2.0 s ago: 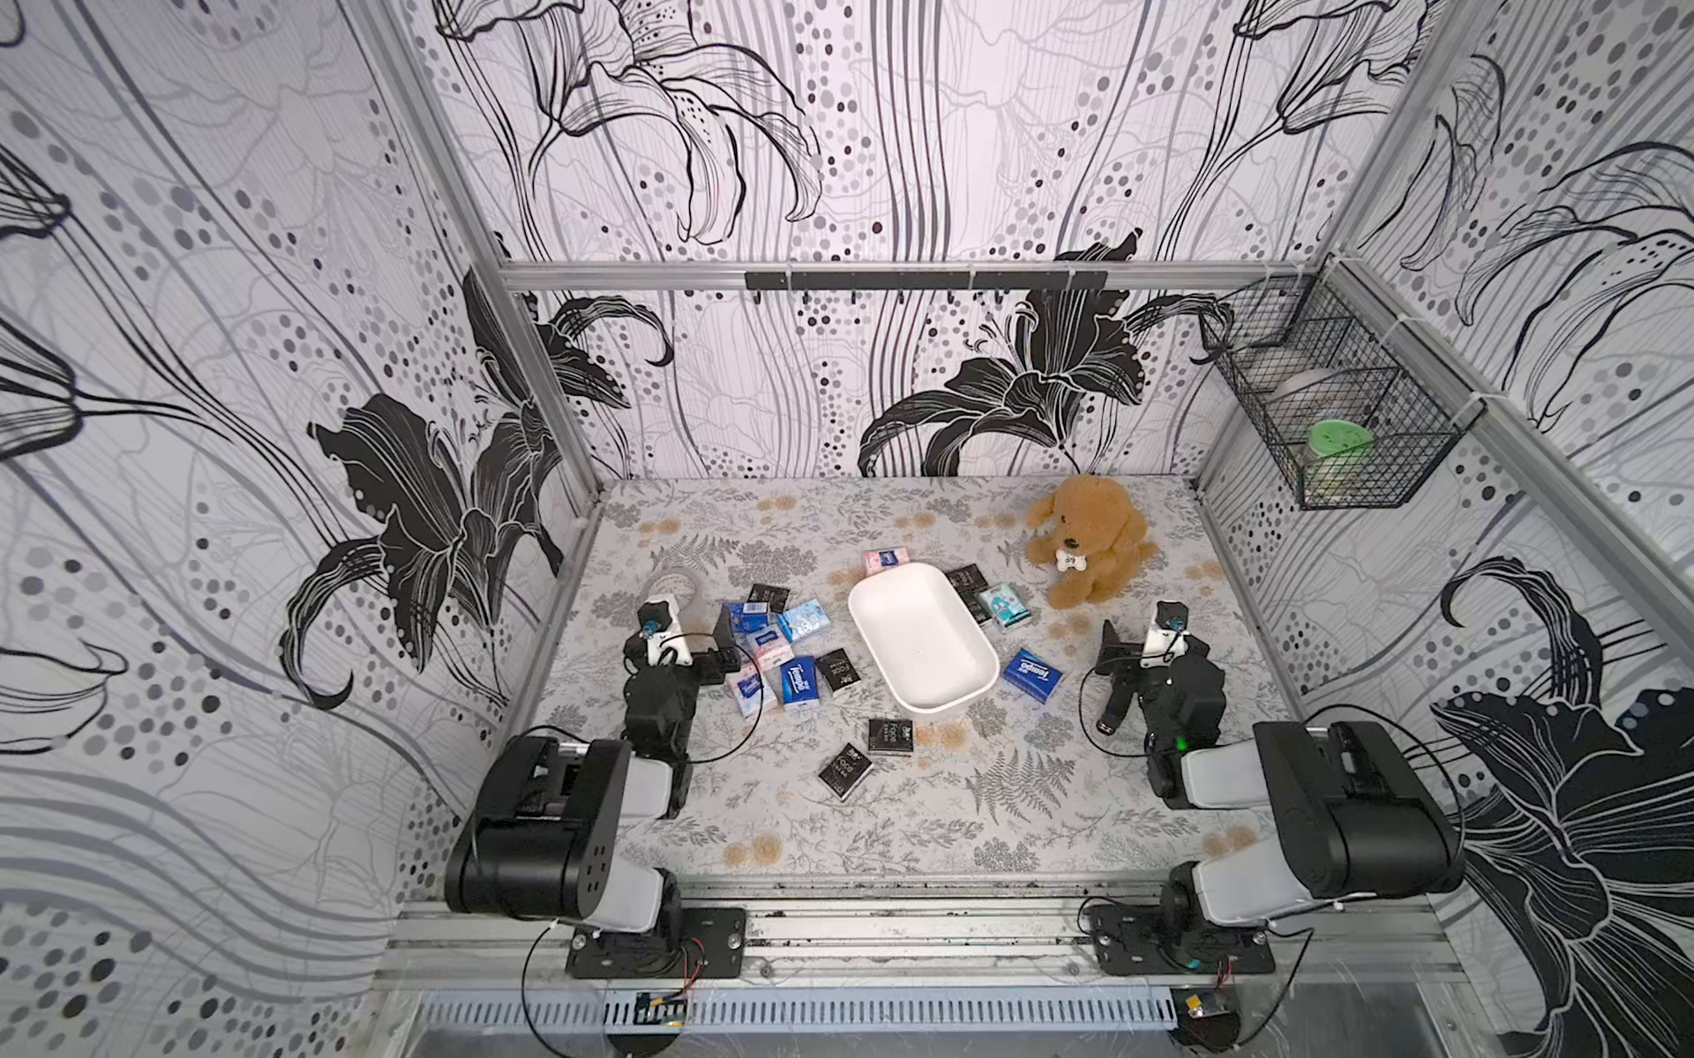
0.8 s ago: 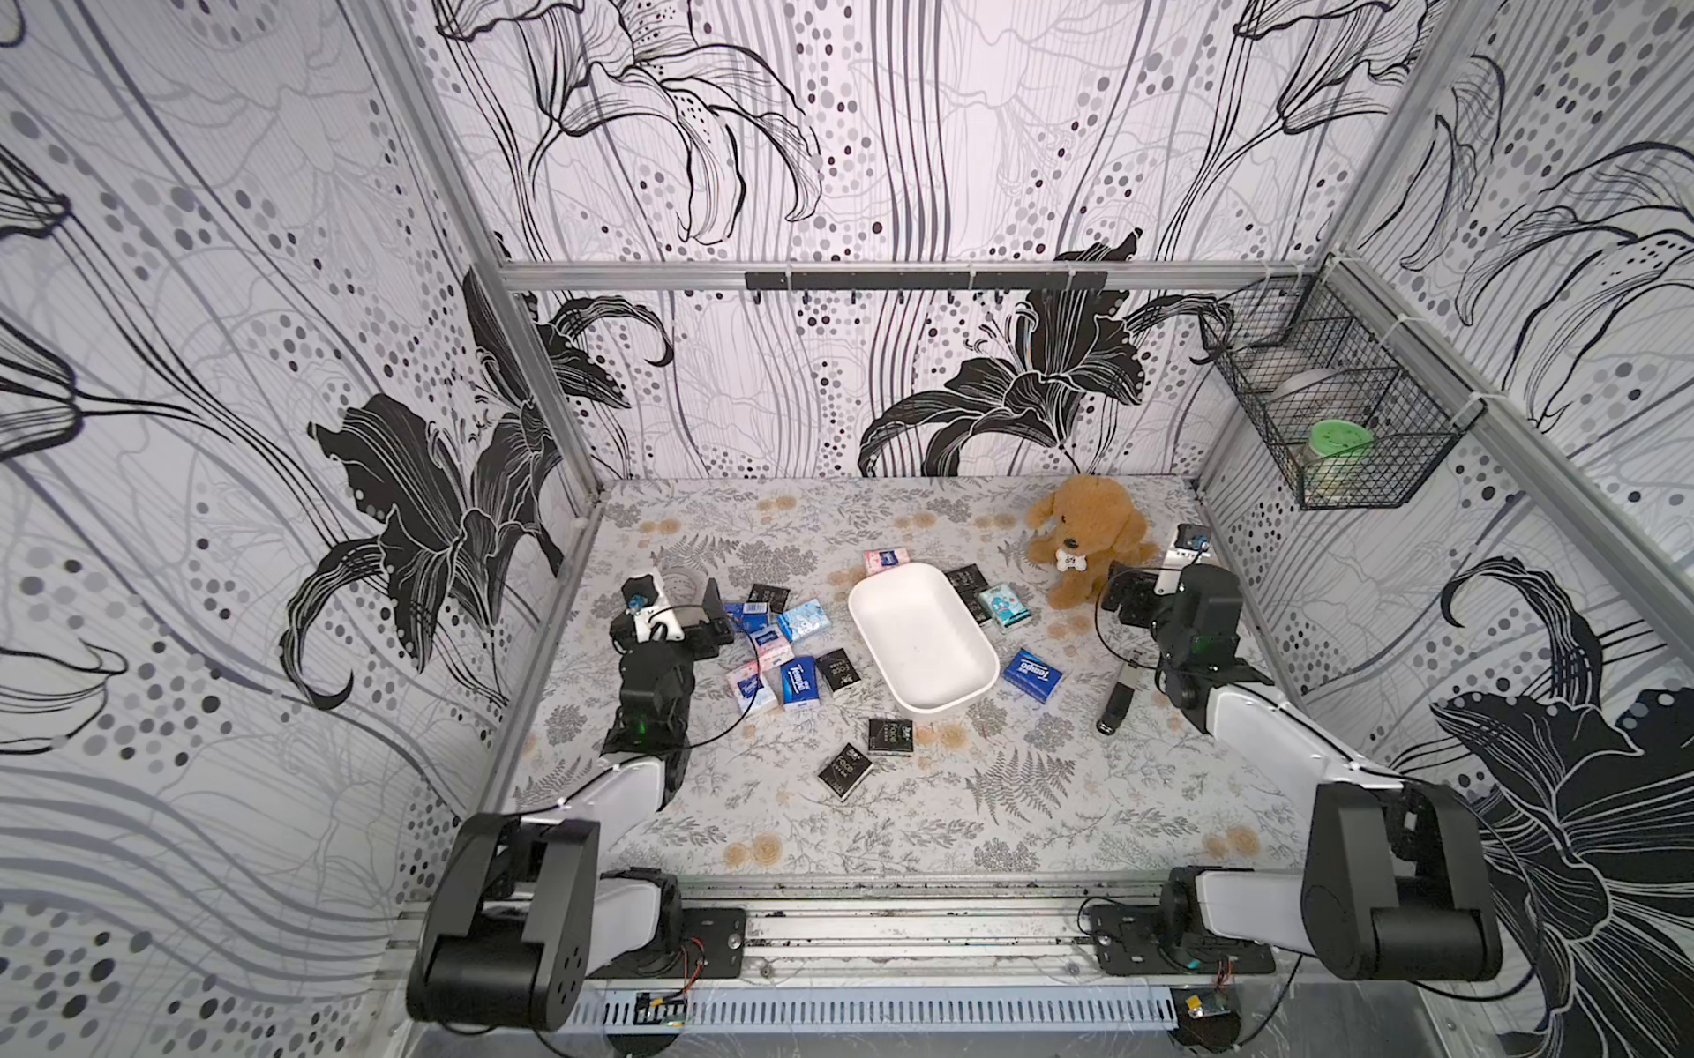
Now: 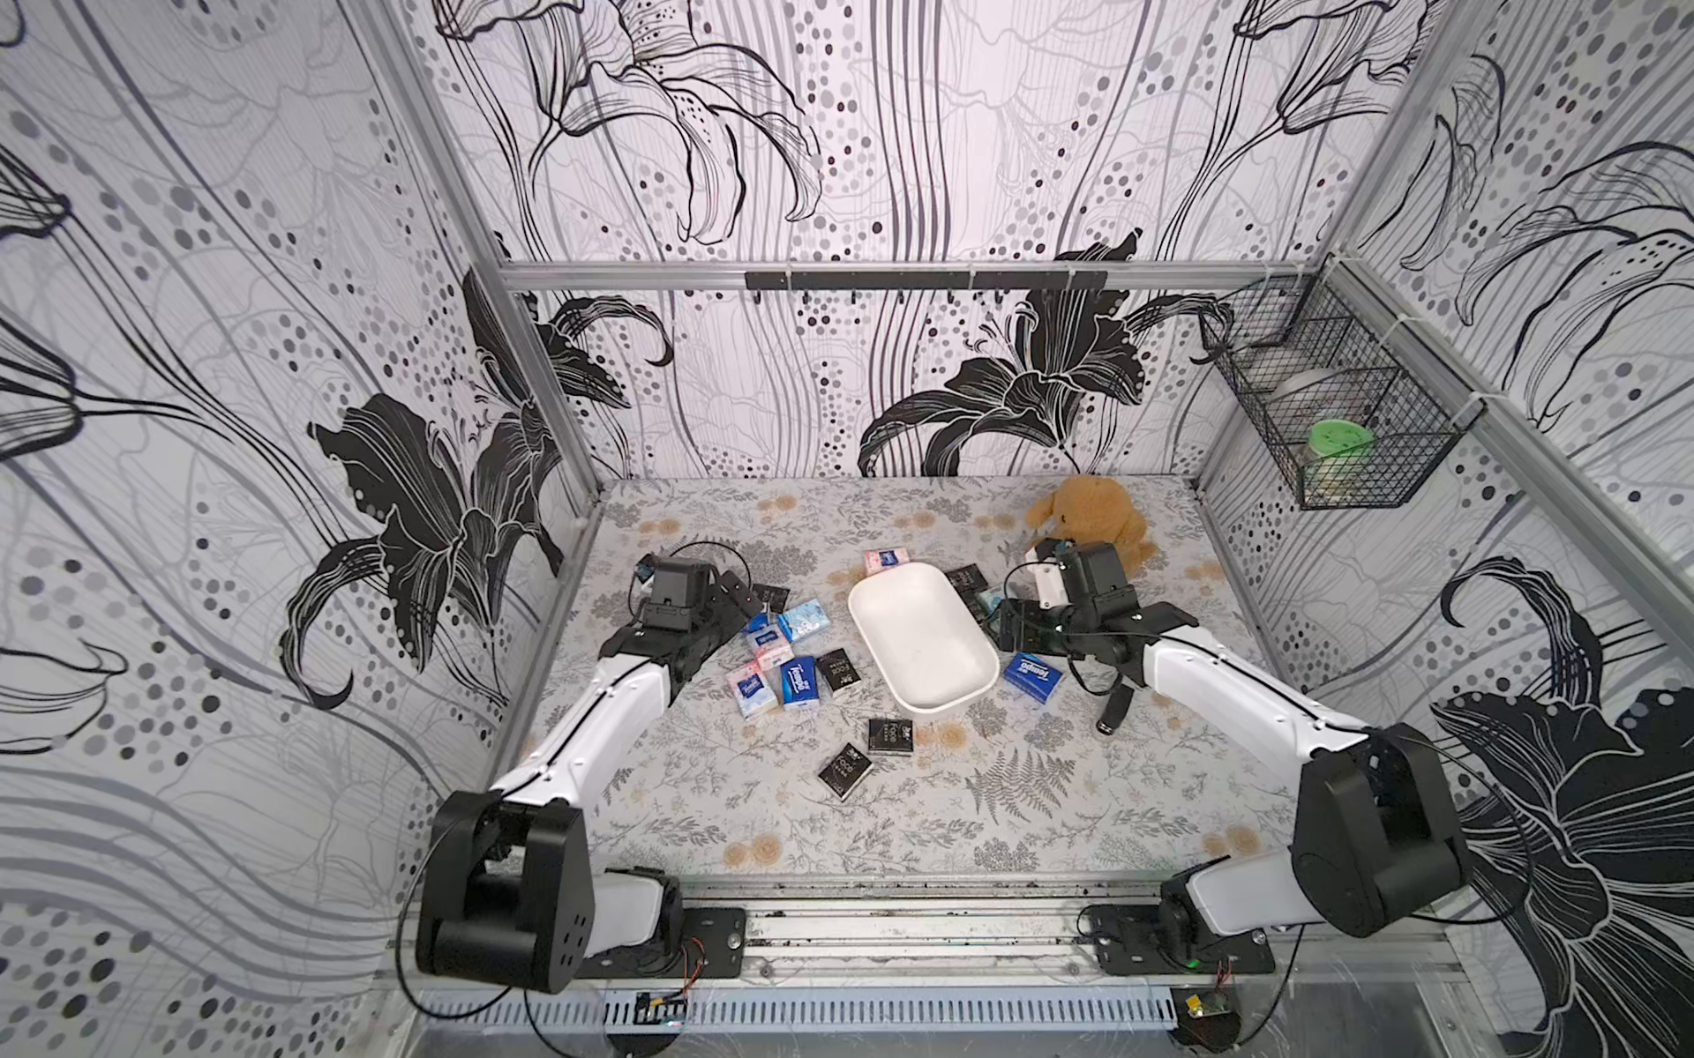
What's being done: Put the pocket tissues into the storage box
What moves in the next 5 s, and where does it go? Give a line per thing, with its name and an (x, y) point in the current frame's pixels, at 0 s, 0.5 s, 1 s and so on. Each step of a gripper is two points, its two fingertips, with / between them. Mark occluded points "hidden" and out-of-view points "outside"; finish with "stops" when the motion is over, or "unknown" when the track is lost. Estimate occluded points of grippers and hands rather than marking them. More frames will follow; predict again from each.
robot's right gripper: (985, 624)/(1029, 627) (931, 651)/(976, 651) (889, 654)/(936, 652) (954, 622)/(1010, 619) (932, 644)/(985, 641) (919, 644)/(975, 642) (943, 649)/(998, 642) (920, 648)/(972, 648) (993, 651)/(1049, 647) (992, 679)/(1047, 673) (997, 681)/(1052, 689)

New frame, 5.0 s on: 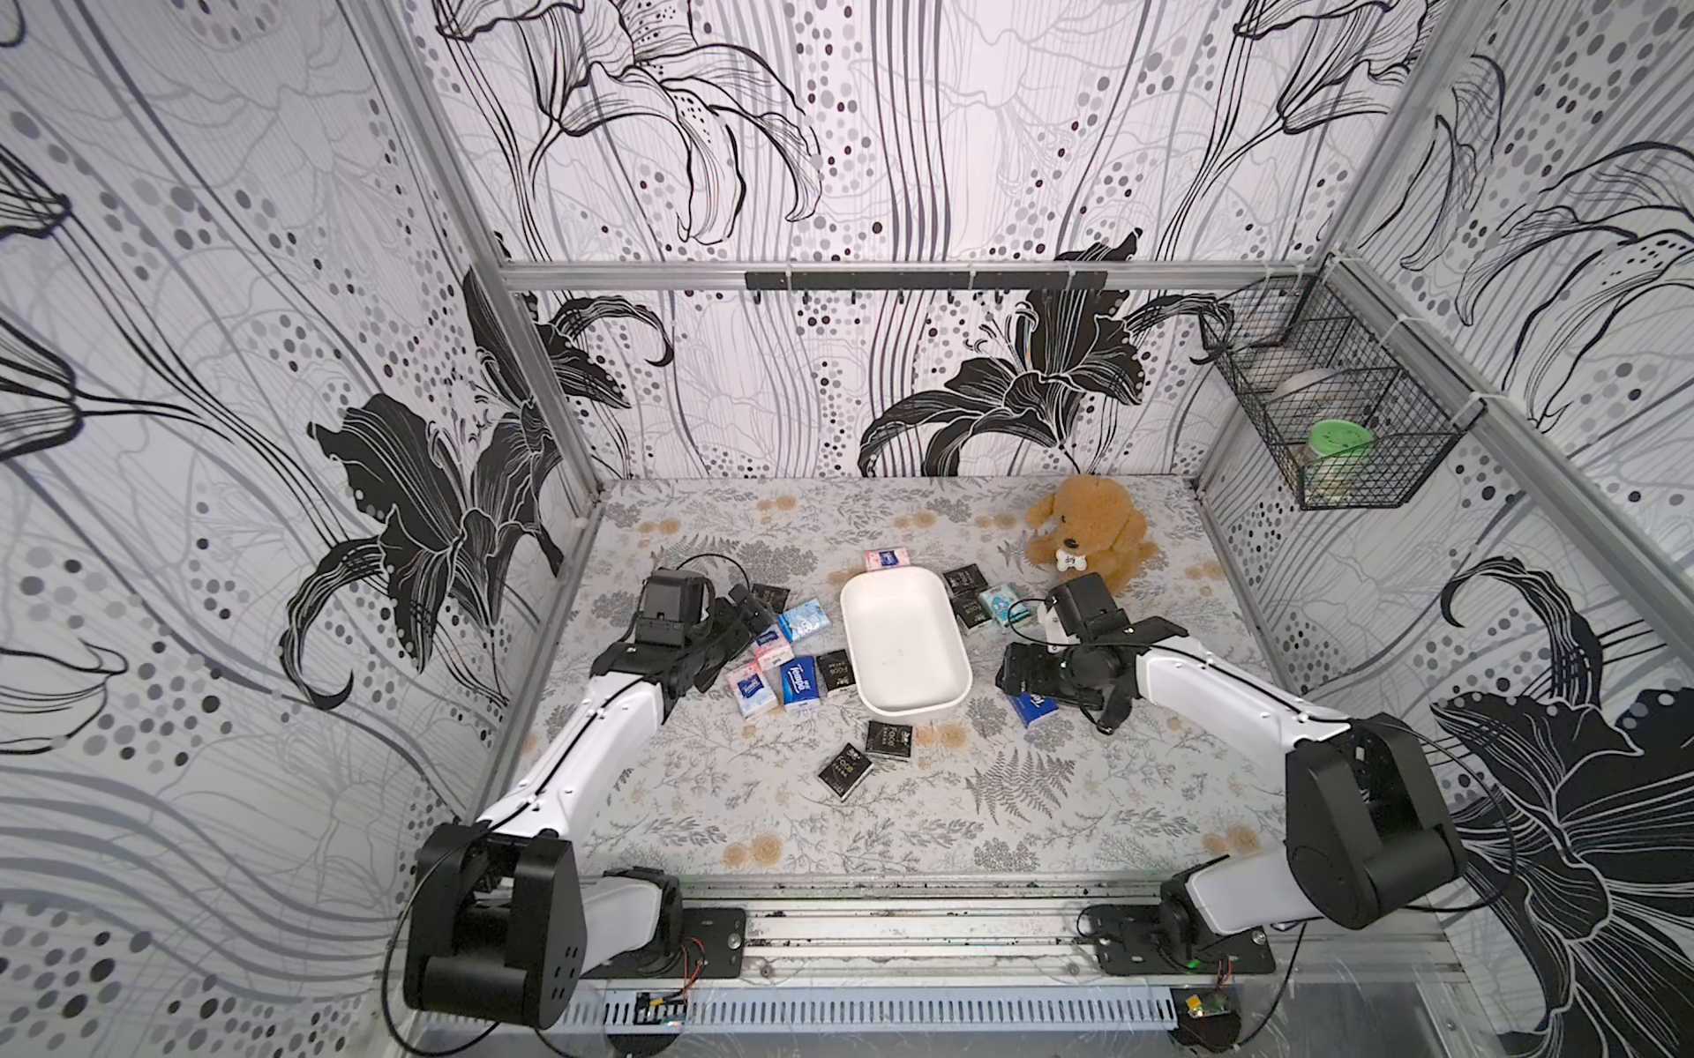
blue tissue pack: (1032, 698) (1032, 700) (1032, 698) (987, 656) (884, 624) (865, 624) stops
robot's left gripper: (727, 652)/(770, 609) (727, 653)/(770, 609) (726, 654)/(770, 610) (733, 671)/(775, 626) (731, 676)/(774, 633) (728, 680)/(772, 637) (730, 683)/(775, 640) (755, 675)/(801, 636) stops
robot's right gripper: (997, 681)/(1052, 689) (1002, 706)/(1059, 700) (1013, 699)/(1042, 694) (964, 651)/(993, 651) (863, 614)/(892, 614) (844, 610)/(883, 609) (872, 593)/(915, 591) (979, 606)/(1027, 603) stops

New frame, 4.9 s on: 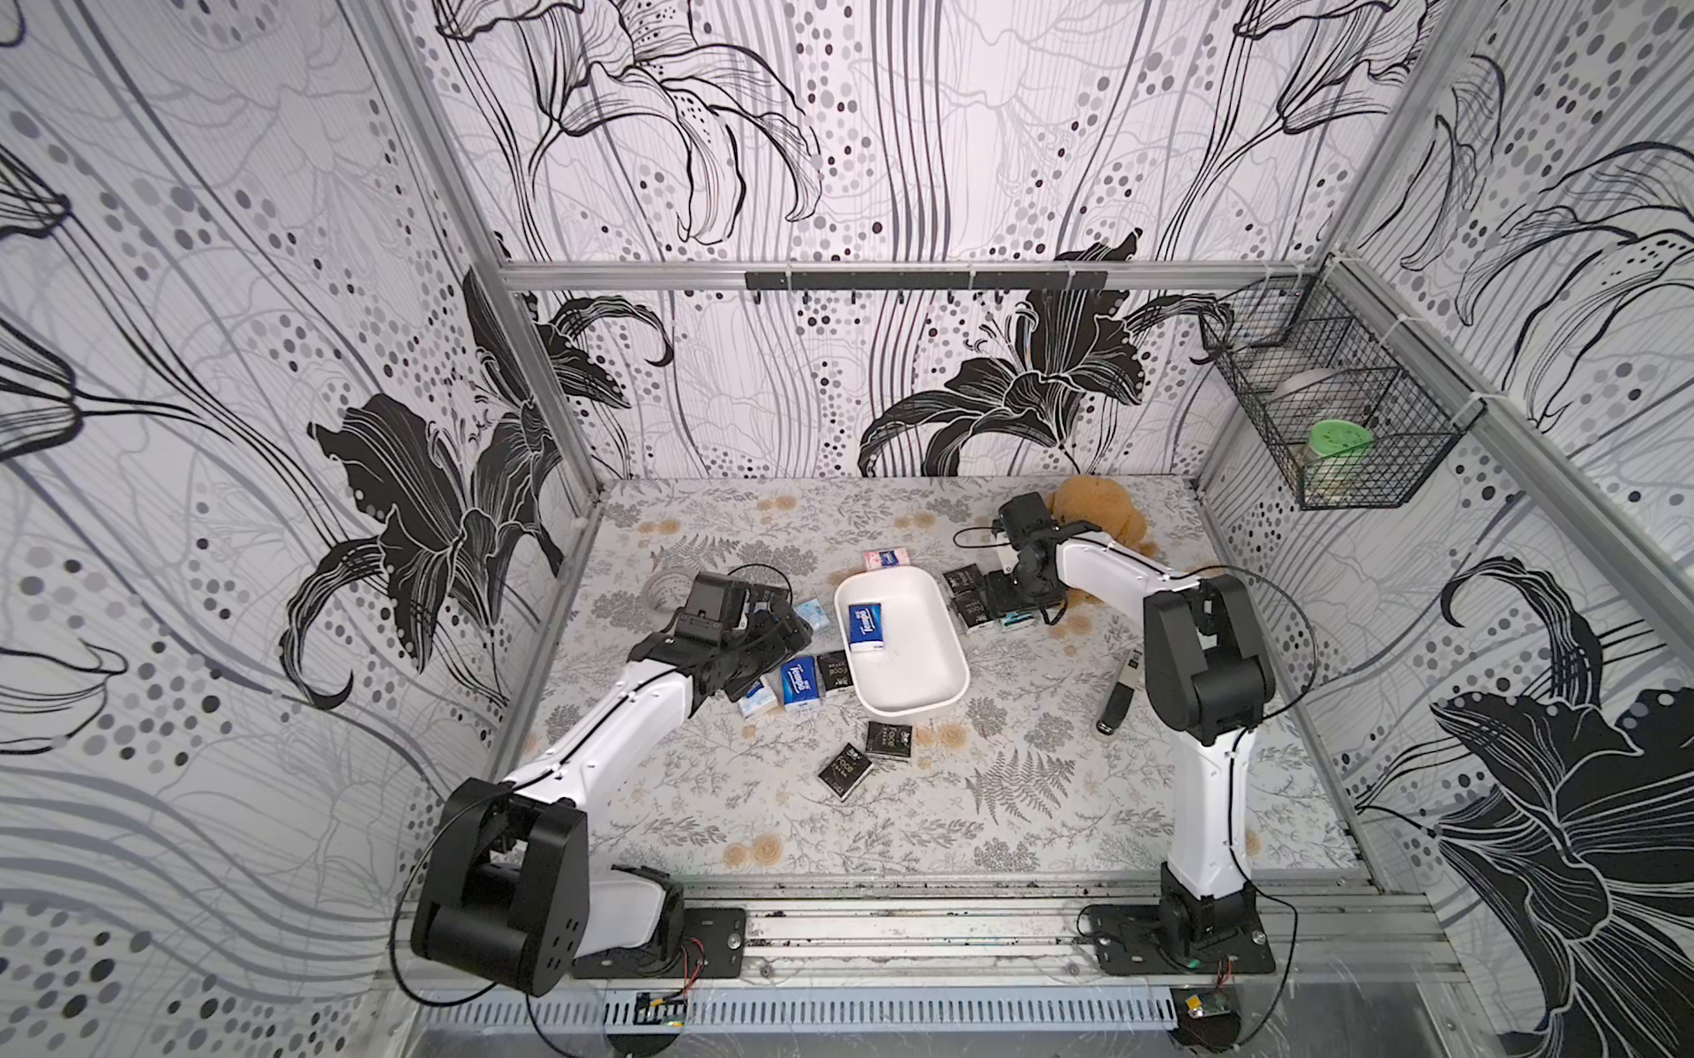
teal tissue pack: (1011, 608) (1016, 606) hidden hidden (900, 622) stops
robot's left gripper: (762, 668)/(810, 630) (754, 668)/(801, 629) (723, 664)/(768, 621) (713, 677)/(762, 635) (697, 678)/(750, 639) (725, 669)/(780, 637) (745, 659)/(794, 636) (751, 653)/(791, 636) (760, 651)/(783, 642) (768, 622)/(796, 611) (845, 618)/(876, 611)
robot's right gripper: (990, 603)/(1024, 596) (1000, 608)/(1024, 604) (961, 598)/(988, 598) (891, 611)/(919, 609) (879, 612)/(915, 610) (875, 598)/(919, 597) (922, 629)/(970, 629) (930, 629)/(979, 630) (938, 622)/(988, 624) (941, 623)/(992, 625) (953, 621)/(1005, 627)

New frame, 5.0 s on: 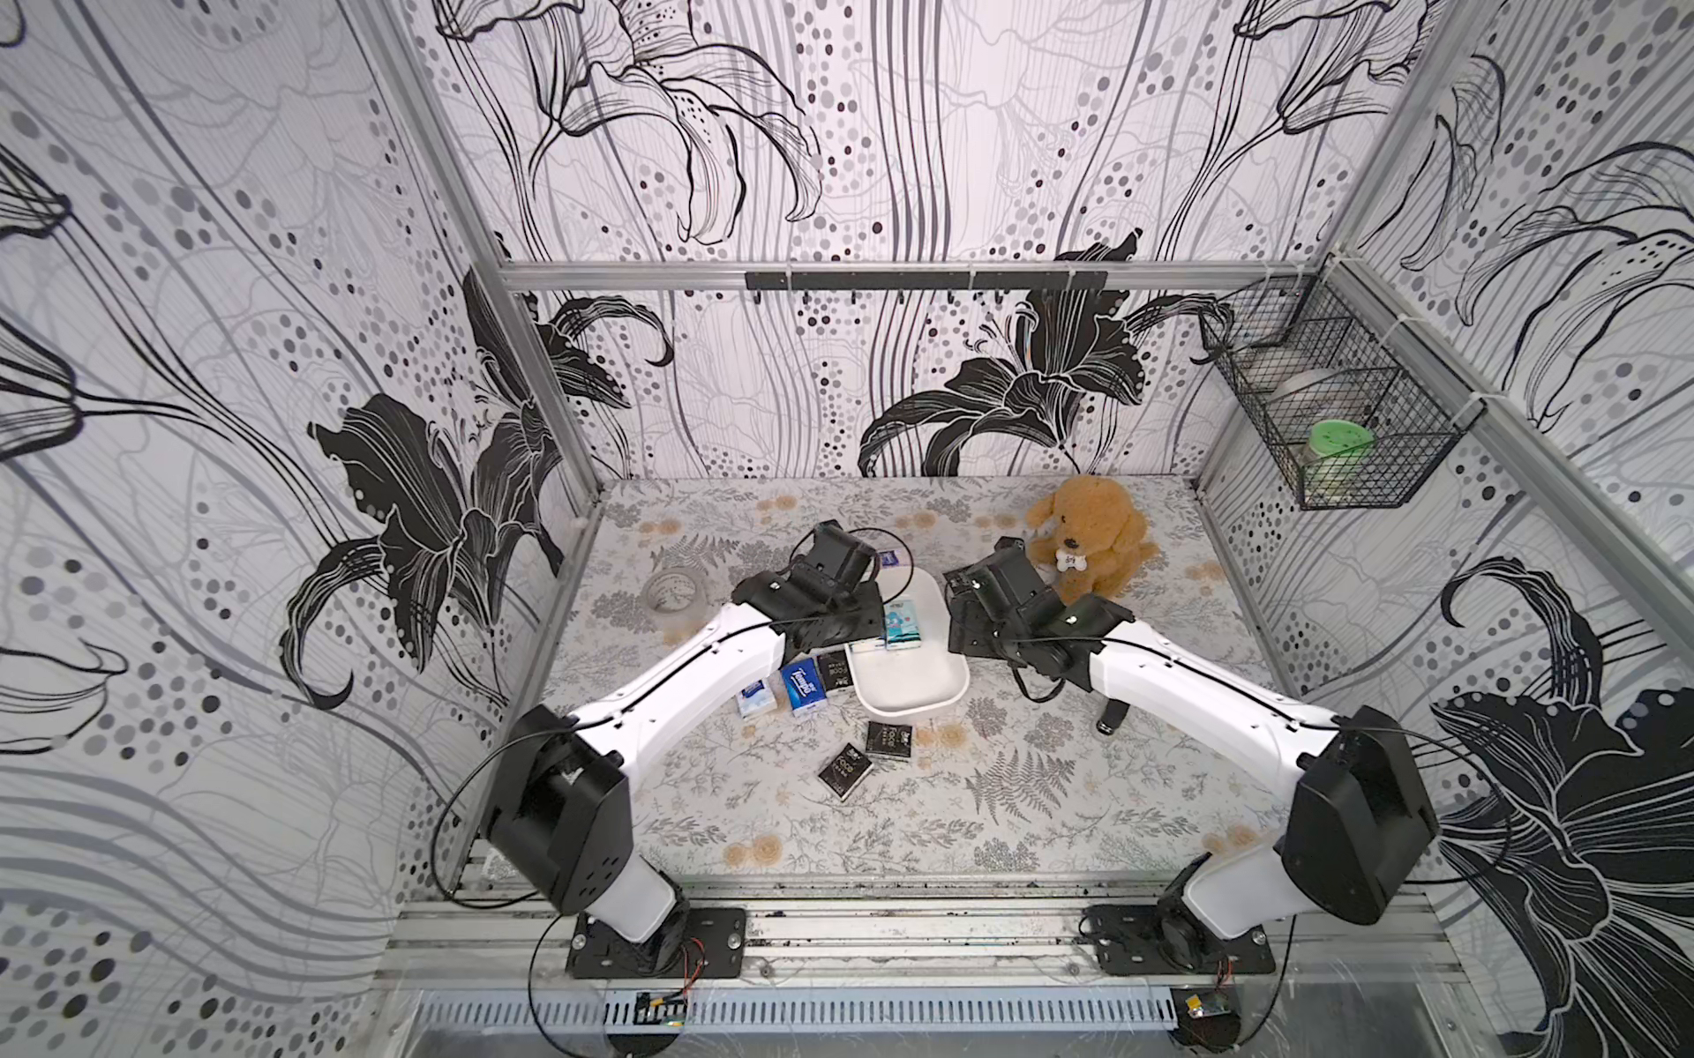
robot's left gripper: (845, 618)/(876, 611) (863, 618)/(892, 613) (853, 614)/(881, 609) (845, 606)/(885, 598) (802, 583)/(846, 567) (721, 596)/(761, 574) (725, 581)/(762, 562) (723, 631)/(761, 611) (731, 643)/(767, 618) (723, 629)/(765, 617) (737, 637)/(751, 634)
robot's right gripper: (953, 621)/(1005, 627) (974, 629)/(1027, 638) (976, 628)/(1029, 637) (976, 628)/(1029, 637) (970, 626)/(1022, 634) (969, 627)/(1021, 635) (978, 634)/(1030, 642) stops

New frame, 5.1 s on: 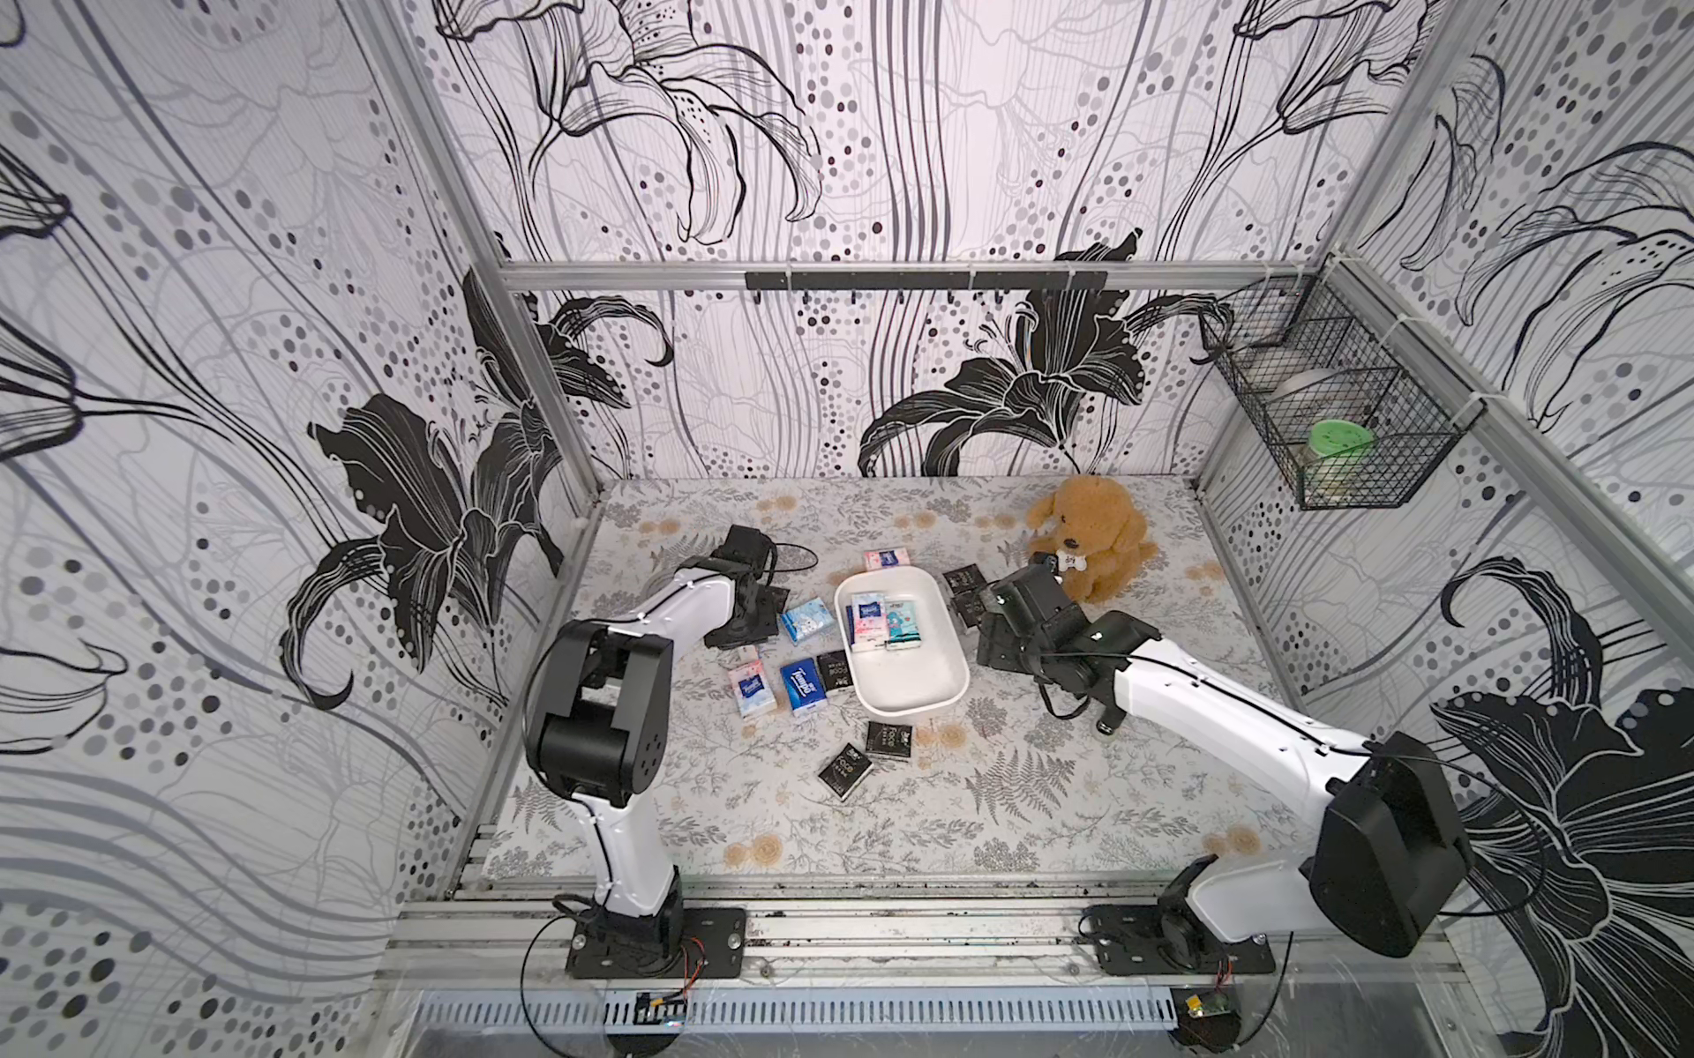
robot's left gripper: (736, 636)/(751, 633) (780, 606)/(797, 599) (871, 605)/(887, 597) (897, 607)/(914, 600) (880, 604)/(899, 596) (857, 602)/(889, 589) (776, 578)/(808, 558) (735, 638)/(765, 615) (733, 634)/(763, 612) (731, 633)/(760, 610) (730, 648)/(760, 626)
robot's right gripper: (985, 634)/(1039, 643) (985, 633)/(1038, 642) (991, 636)/(1044, 647) (1001, 638)/(1054, 650) (1003, 637)/(1057, 649) (989, 632)/(1041, 642) (908, 593)/(951, 599) (880, 587)/(915, 592) (879, 595)/(910, 599) (873, 596)/(916, 601) (878, 577)/(924, 589)

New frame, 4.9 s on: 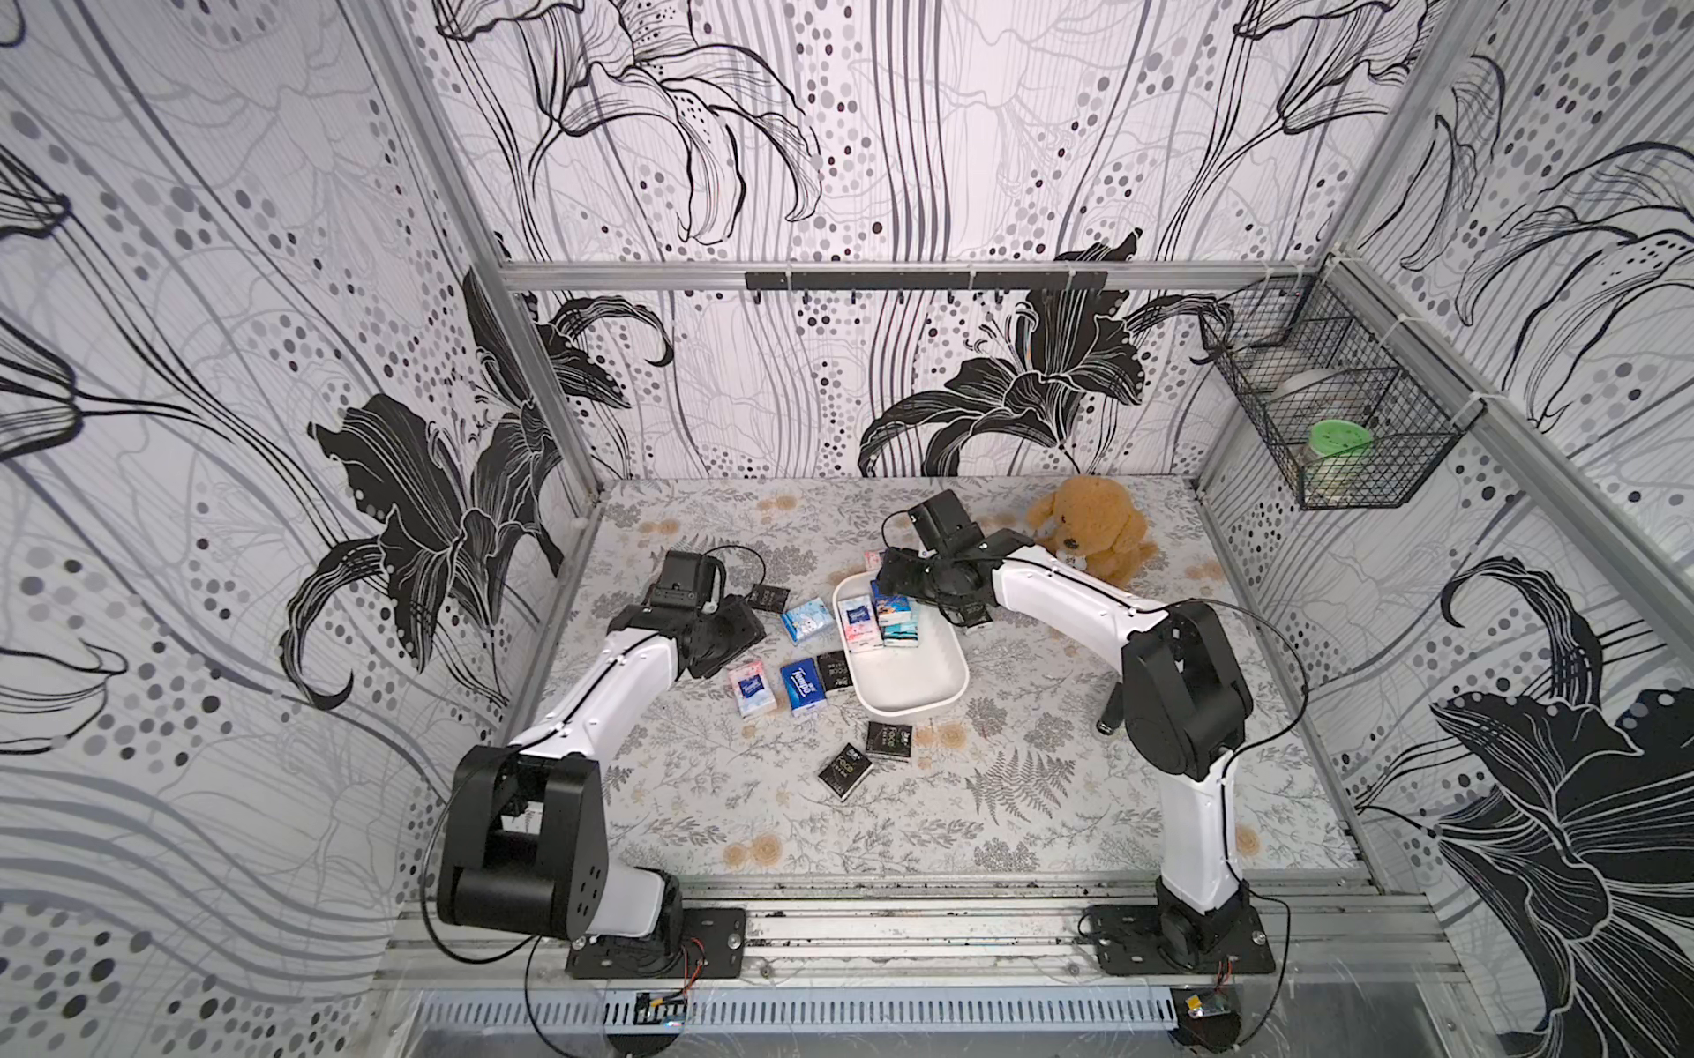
pink tissue pack: (752, 688) (752, 688) (752, 688) (752, 688) (751, 688) (749, 689) (749, 682) (772, 672) (833, 663) (880, 668) (894, 671)
robot's left gripper: (730, 648)/(760, 626) (728, 658)/(758, 636) (717, 679)/(749, 658) (706, 694)/(739, 674) (715, 702)/(749, 681) (730, 700)/(764, 681) (736, 694)/(759, 683) (739, 665)/(758, 656) (854, 660)/(871, 652) (877, 673)/(894, 666) (872, 656)/(905, 642)
robot's right gripper: (878, 575)/(923, 586) (887, 587)/(918, 597) (921, 611)/(922, 611) (918, 615)/(919, 616) (902, 606)/(907, 607) (919, 612)/(946, 615) (940, 622)/(970, 626) (946, 617)/(976, 622) (960, 621)/(990, 627) (972, 629)/(1001, 635) (946, 637)/(975, 640)

